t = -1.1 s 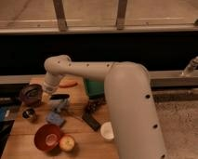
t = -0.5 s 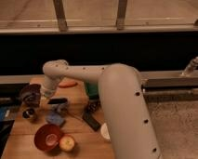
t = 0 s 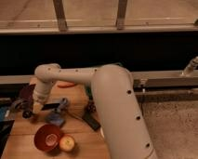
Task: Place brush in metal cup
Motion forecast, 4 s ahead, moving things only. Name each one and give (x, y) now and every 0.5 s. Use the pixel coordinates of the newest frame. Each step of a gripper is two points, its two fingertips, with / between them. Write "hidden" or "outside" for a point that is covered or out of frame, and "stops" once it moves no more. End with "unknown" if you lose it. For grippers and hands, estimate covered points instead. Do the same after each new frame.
black-handled brush: (35, 106) (36, 108) (38, 109) (40, 111) (42, 111) (41, 110) stops
robot's right gripper: (34, 113)/(34, 112) (31, 119)/(31, 118) (34, 116)/(34, 115) (38, 117)/(38, 116) (39, 119)/(39, 116) (38, 122)/(38, 110) (36, 122)/(37, 108) (35, 118)/(35, 103) (36, 111)/(36, 94)

